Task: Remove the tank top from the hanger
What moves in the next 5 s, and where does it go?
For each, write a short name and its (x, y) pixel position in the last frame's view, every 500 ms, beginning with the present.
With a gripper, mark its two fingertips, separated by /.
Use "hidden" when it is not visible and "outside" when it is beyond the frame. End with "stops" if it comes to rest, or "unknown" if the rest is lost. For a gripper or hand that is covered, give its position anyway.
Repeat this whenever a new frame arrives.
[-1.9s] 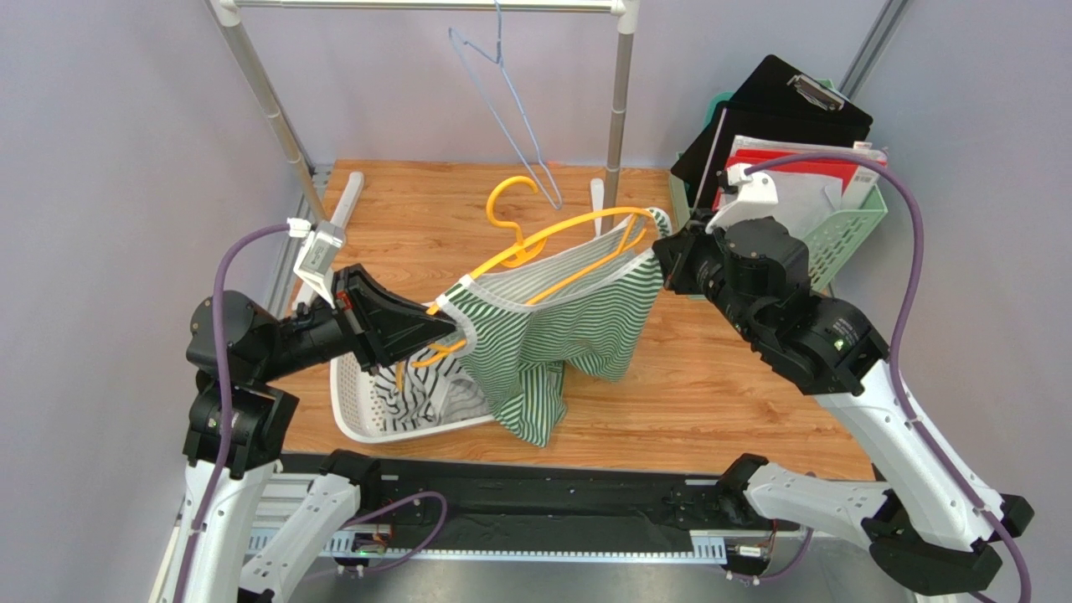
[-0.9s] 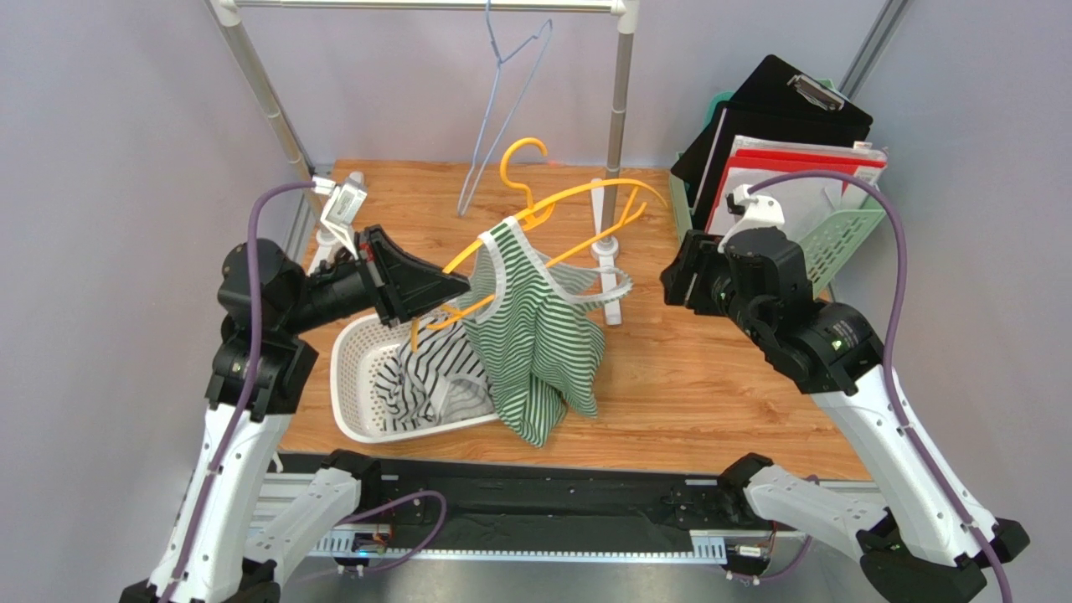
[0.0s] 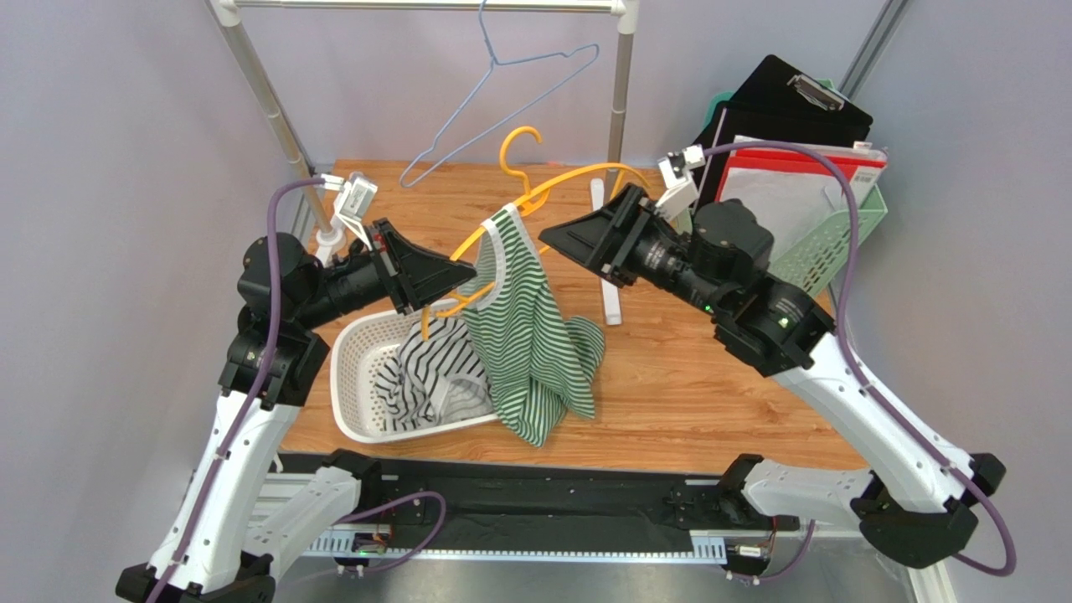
green and white striped tank top: (533, 335) (529, 340) (528, 342) (528, 343) (528, 345) (528, 346) (534, 354) (541, 359) stops
orange plastic hanger: (533, 226) (521, 234) (516, 239) (511, 243) (508, 245) (504, 245) (518, 254) (543, 259) (548, 270) (549, 273) (560, 270)
robot's left gripper: (473, 268)/(474, 269) (465, 276)/(466, 277) (462, 280)/(463, 281) (463, 286)/(464, 287) (462, 292)/(464, 293) (464, 294)/(465, 296) (437, 304)/(451, 329) (478, 269)/(493, 293) (506, 271)/(514, 299) (524, 274)/(530, 302) (528, 264)/(528, 264)
robot's right gripper: (544, 234)/(561, 245) (530, 226)/(542, 234) (516, 218)/(524, 224) (501, 213)/(506, 219) (499, 213)/(503, 219) (496, 213)/(496, 213) (516, 231)/(516, 231) (544, 231)/(544, 231) (550, 243)/(550, 243) (550, 244)/(550, 244) (562, 245)/(562, 245)

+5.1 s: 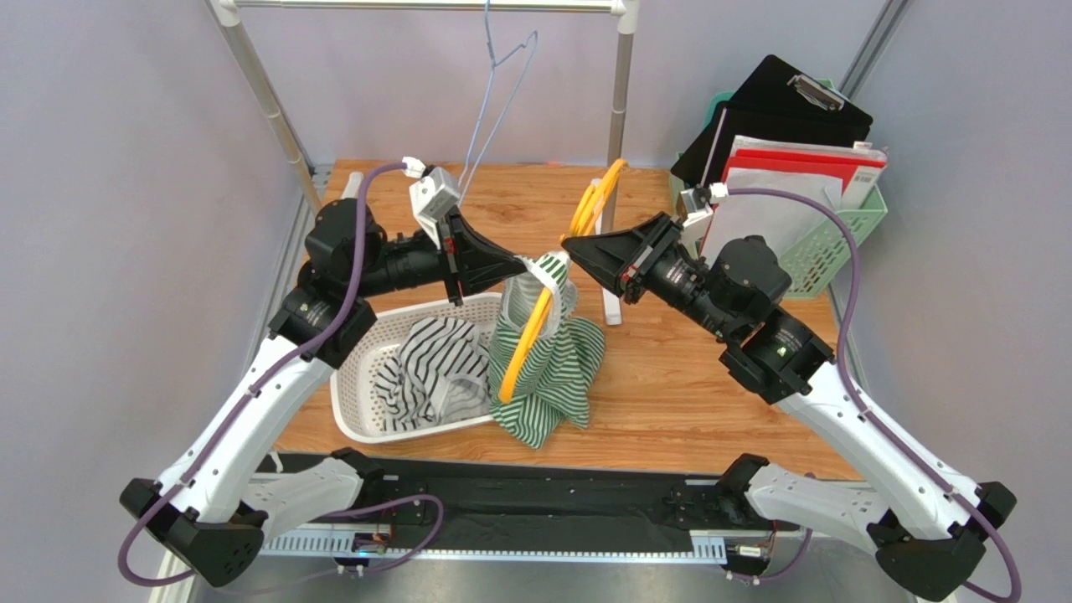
green and white striped tank top: (546, 357) (544, 355) (543, 366) (579, 335) (614, 330) (632, 332) (624, 339) (611, 362) (609, 375) stops
orange plastic hanger: (561, 270) (601, 235) (690, 170) (840, 178) (896, 198) (904, 207) (893, 209) (857, 212) (840, 218) (825, 223) (817, 226)
robot's left gripper: (527, 265)/(527, 265) (510, 285)/(510, 285) (530, 310)/(530, 310) (596, 251)/(596, 251) (673, 240)/(673, 240) (677, 216)/(677, 216) (655, 183)/(655, 183) (614, 259)/(614, 259) (617, 349)/(617, 349) (603, 345)/(635, 374) (593, 352)/(631, 378)
robot's right gripper: (567, 242)/(567, 242) (597, 207)/(597, 207) (679, 136)/(679, 136) (794, 178)/(794, 178) (836, 207)/(836, 207) (843, 213)/(843, 213) (840, 213)/(840, 213) (805, 219)/(805, 219) (786, 228)/(786, 228) (775, 234)/(775, 234) (770, 235)/(770, 235)

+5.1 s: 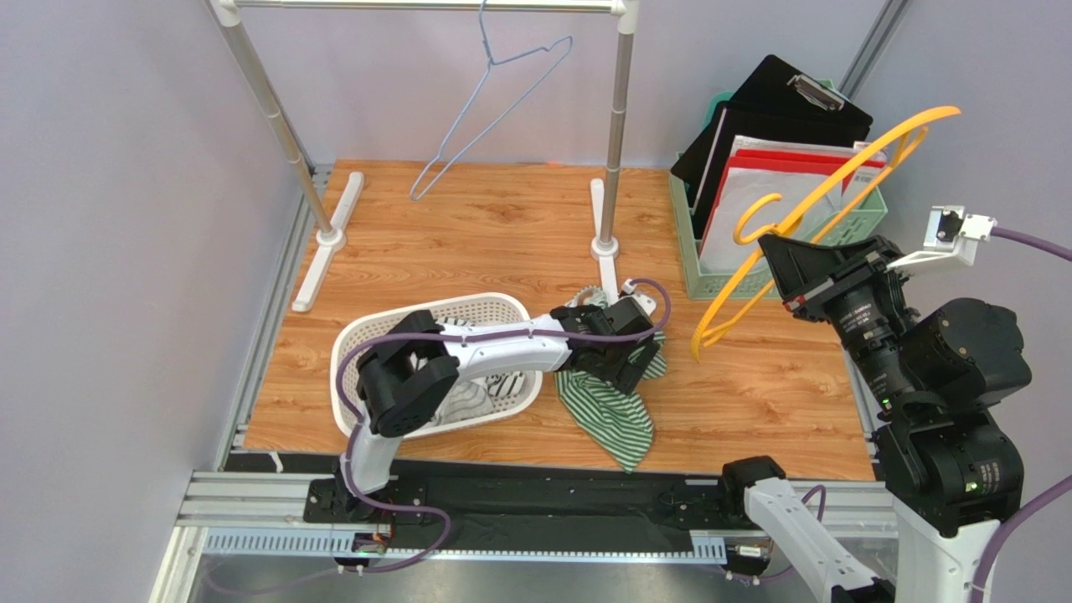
green and white striped tank top: (610, 379) (611, 377) (600, 354) (537, 323) (474, 352) (462, 358) (440, 371) stops
orange plastic hanger: (816, 226) (812, 229) (810, 230) (799, 230) (787, 231) (785, 232) (781, 233) (776, 234) (772, 235) (762, 237) (749, 241)
robot's left gripper: (590, 358)/(628, 382) (603, 366)/(609, 370) (588, 324)/(588, 324) (504, 289)/(504, 289) (448, 315)/(448, 315) (434, 327)/(434, 327) (397, 385)/(397, 385) (385, 403)/(394, 377) (372, 383)/(384, 336) (346, 355)/(375, 315) (497, 297)/(512, 319)
robot's right gripper: (769, 236)/(769, 236) (766, 239)/(766, 239) (764, 240)/(764, 240) (756, 240)/(756, 240) (747, 240)/(747, 240) (744, 239)/(744, 239) (742, 240)/(742, 240) (738, 243)/(738, 243) (735, 241)/(735, 241) (728, 245)/(728, 245) (716, 246)/(716, 246)

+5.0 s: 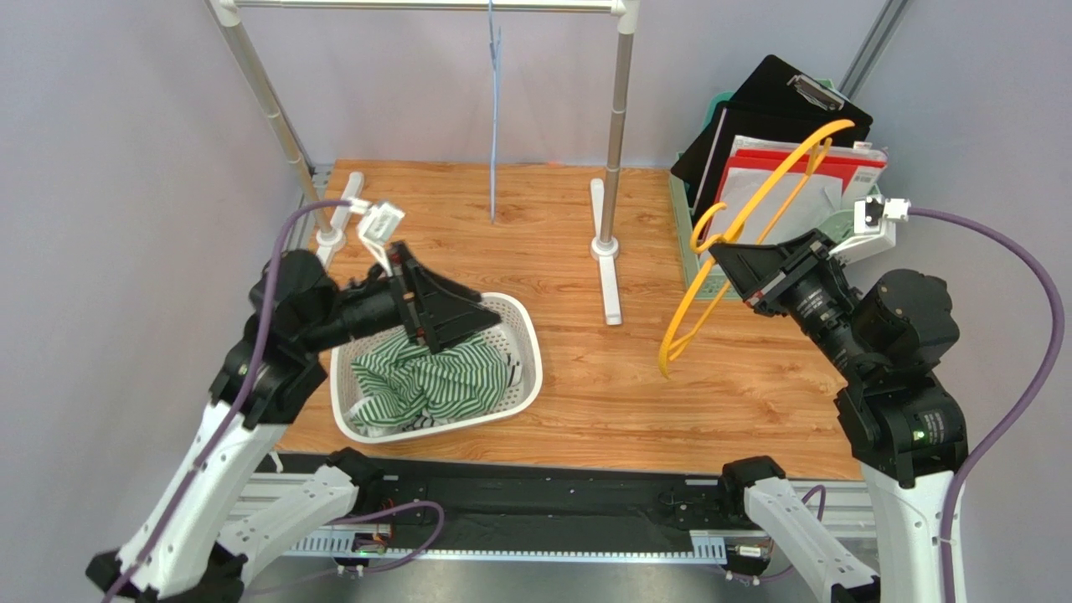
orange plastic hanger: (750, 240) (734, 253) (721, 269) (697, 292) (607, 298) (544, 339) (434, 259) (349, 142) (344, 82) stops
robot's left gripper: (485, 297)/(502, 315) (603, 317)/(630, 365) (625, 324)/(659, 360) (632, 361)/(632, 361) (542, 374)/(543, 375) (499, 409)/(500, 410) (438, 334)/(440, 333) (376, 236)/(378, 235) (357, 183)/(359, 182) (364, 147)/(366, 147) (358, 154)/(360, 153)
robot's right gripper: (717, 246)/(717, 246) (705, 250)/(705, 250) (696, 262)/(696, 262) (684, 274)/(684, 275) (693, 261)/(711, 282) (710, 256)/(731, 271) (710, 256)/(730, 271) (715, 259)/(737, 273) (722, 259)/(744, 272) (734, 263)/(757, 275) (736, 263)/(759, 274)

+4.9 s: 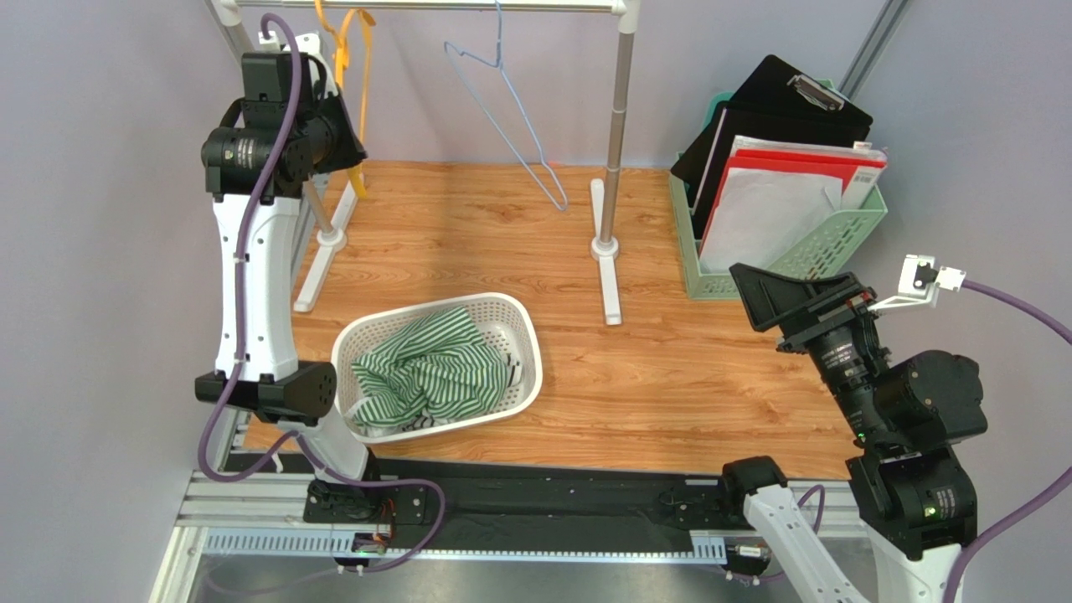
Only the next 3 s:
robot's left gripper: (356, 150)/(358, 149) (335, 176)/(379, 164) (272, 197)/(331, 177) (441, 172)/(496, 199) (483, 331)/(516, 366) (465, 392)/(490, 410) (481, 409)/(505, 422)
robot's right gripper: (736, 263)/(759, 274) (722, 260)/(746, 271) (688, 252)/(716, 264) (631, 271)/(663, 280) (596, 392)/(634, 387) (611, 405)/(642, 402) (613, 385)/(639, 392)

